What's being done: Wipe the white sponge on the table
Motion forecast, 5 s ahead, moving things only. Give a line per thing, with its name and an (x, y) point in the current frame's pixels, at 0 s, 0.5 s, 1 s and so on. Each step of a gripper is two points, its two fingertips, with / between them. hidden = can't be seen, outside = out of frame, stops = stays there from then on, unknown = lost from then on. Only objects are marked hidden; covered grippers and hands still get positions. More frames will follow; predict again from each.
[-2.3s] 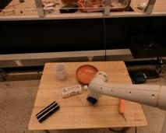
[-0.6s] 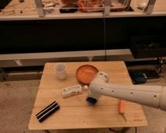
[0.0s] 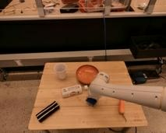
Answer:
white and blue sponge: (93, 100) (93, 98) (92, 98) (96, 100) (99, 104) (100, 111) (96, 113) (92, 109) (97, 105) (102, 108) (99, 110)
robot's right gripper: (92, 100)/(90, 99) (92, 98)/(90, 98) (91, 98)/(89, 98) (95, 99)/(94, 98) (97, 104)/(96, 103) (99, 111)/(97, 111) (95, 114)/(93, 113) (90, 110)/(88, 110) (95, 105)/(94, 104) (103, 108)/(101, 107) (97, 116)/(95, 116)

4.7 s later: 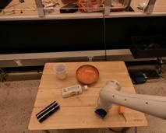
white and blue sponge: (102, 112) (98, 109) (94, 106) (95, 104) (100, 106) (99, 113) (93, 115) (92, 107) (95, 103) (99, 105) (99, 112)
robot's right gripper: (101, 112)/(99, 111) (95, 116)/(93, 116) (89, 111)/(87, 110) (93, 103)/(91, 103) (101, 105)/(99, 105) (99, 113)/(97, 113) (92, 115)/(90, 114) (90, 105)/(88, 105) (95, 103)/(93, 102) (98, 105)/(96, 104) (99, 112)/(97, 112)

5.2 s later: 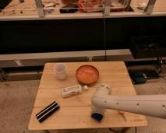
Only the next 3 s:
white and blue sponge: (98, 115) (91, 113) (93, 106) (100, 106) (100, 114) (94, 114) (90, 109)
robot's right gripper: (97, 115)/(95, 115) (91, 114)/(89, 114) (91, 105)/(89, 105) (99, 106)/(97, 105) (101, 116)/(99, 115) (92, 116)/(90, 115) (88, 105)/(86, 105)

